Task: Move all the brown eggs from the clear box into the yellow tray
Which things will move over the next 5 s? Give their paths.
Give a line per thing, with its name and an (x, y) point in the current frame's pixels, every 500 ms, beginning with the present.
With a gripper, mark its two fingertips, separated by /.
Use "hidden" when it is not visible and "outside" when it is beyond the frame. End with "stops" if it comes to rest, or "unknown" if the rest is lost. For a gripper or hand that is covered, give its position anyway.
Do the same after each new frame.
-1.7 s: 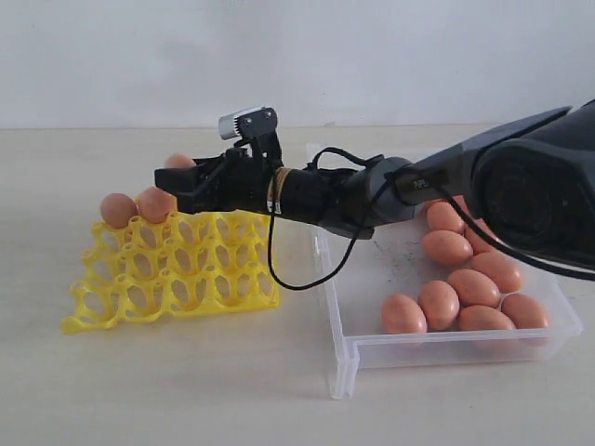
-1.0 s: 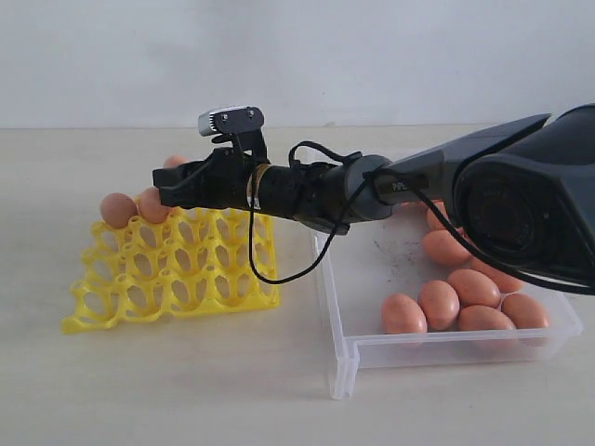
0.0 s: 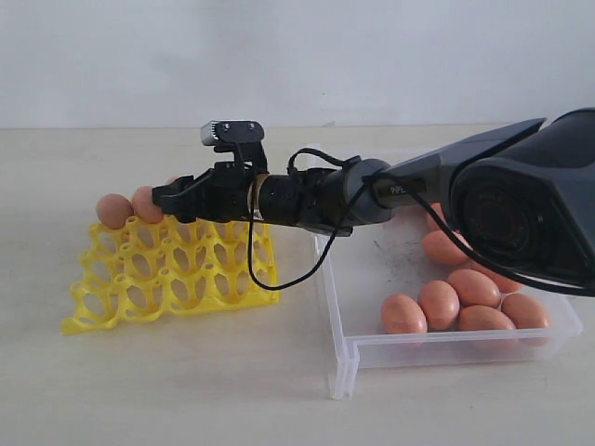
brown egg: hidden hidden hidden (396, 190) (396, 190) (396, 190) (396, 190) (395, 191) (392, 194) (391, 191) (396, 156)
robot's right gripper: (155, 197)/(190, 191) (160, 144)/(184, 139) (161, 150)/(161, 150) (417, 98)/(417, 98) (505, 166)/(505, 166) (437, 182)/(437, 182) (400, 153)/(402, 152) (376, 186)/(410, 177) (371, 194)/(402, 184) (370, 202)/(395, 194) (363, 191)/(388, 183)

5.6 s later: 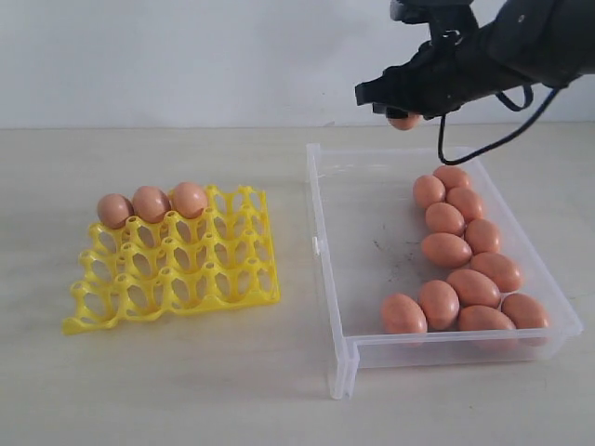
brown egg: (403, 113) (317, 107) (245, 122) (218, 157) (225, 169) (224, 178) (221, 190) (220, 198) stops
robot's right gripper: (376, 104)/(407, 99) (309, 75)/(345, 68) (201, 129)/(228, 119) (192, 166)/(215, 158) (204, 163)/(229, 157) (201, 182)/(225, 175) (196, 184)/(223, 177) (194, 187)/(225, 179) (194, 128)/(220, 119) (379, 101)/(379, 101) (421, 262)/(421, 261)

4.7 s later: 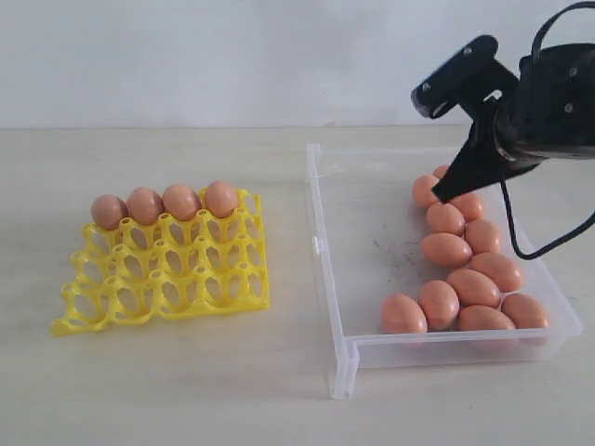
brown egg: (403, 317) (403, 317) (403, 317) (402, 325) (405, 326) (410, 319) (401, 319) hidden hidden (410, 317) (420, 325)
clear plastic box: (433, 267) (433, 267) (433, 267) (433, 268) (434, 270) (437, 272) (437, 272) (437, 272) (437, 272) (438, 273) (441, 276)
robot's right gripper: (488, 144)/(488, 144) (400, 292)/(433, 271) (385, 310)/(426, 284) (375, 313)/(417, 287) (369, 346)/(408, 315) (396, 350)/(419, 307) (396, 342)/(408, 293) (393, 331)/(397, 280) (387, 326)/(401, 284) (384, 338)/(421, 302) (395, 356)/(439, 323)

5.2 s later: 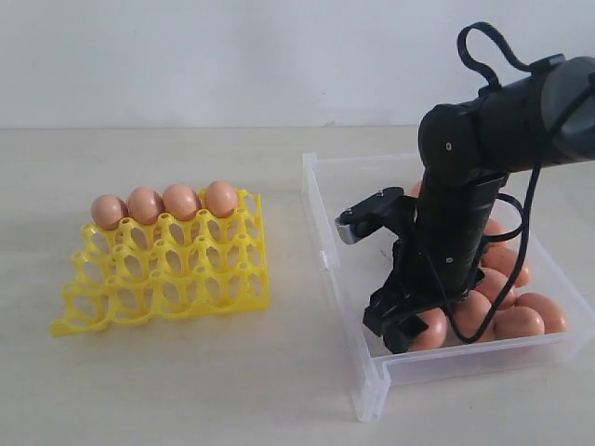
brown egg: (424, 329) (427, 327) (417, 310) (403, 300) (398, 290) (373, 213) (300, 131) (163, 154) (78, 179) (86, 194) (82, 203)
robot's right gripper: (396, 350)/(436, 315) (415, 334)/(453, 296) (413, 334)/(441, 309) (388, 321)/(414, 298) (387, 322)/(413, 300) (345, 228)/(374, 212) (287, 106)/(323, 93) (121, 153)/(147, 134) (46, 203)/(73, 182) (56, 208)/(85, 192) (52, 231)/(79, 213)

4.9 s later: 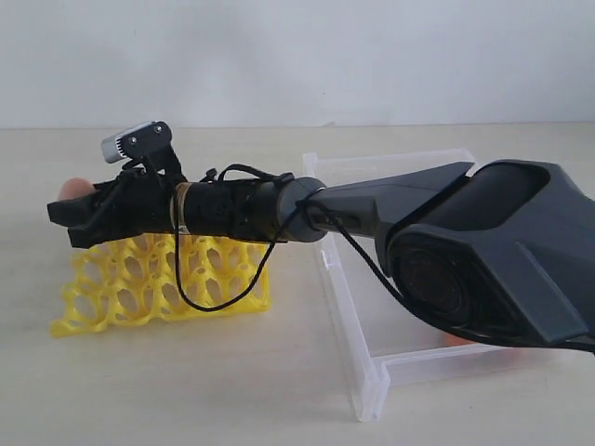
brown egg: (79, 197) (96, 226) (99, 224) (103, 223) (110, 224) stops
yellow egg tray: (168, 263) (173, 256) (175, 254) (177, 252) stops
robot's right gripper: (51, 217)/(80, 202) (73, 242)/(100, 221) (77, 238)/(105, 218) (76, 238)/(107, 218) (74, 215)/(113, 196) (62, 165)/(105, 147) (84, 124)/(84, 123) (130, 219)/(130, 219) (134, 220)/(134, 220) (130, 206)/(131, 206) (128, 221)/(128, 221)

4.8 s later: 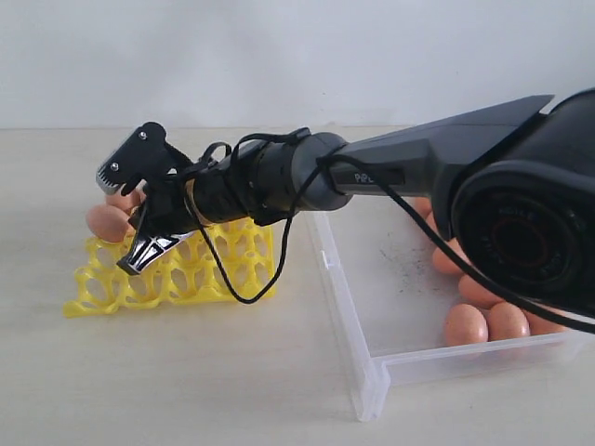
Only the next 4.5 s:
robot's right gripper: (132, 220)/(132, 220) (118, 210)/(118, 210) (114, 201)/(114, 201) (257, 118)/(257, 117) (165, 181)/(165, 181) (135, 137)/(135, 136) outside (405, 88)/(405, 88) (312, 243)/(312, 242) (454, 155)/(454, 155)

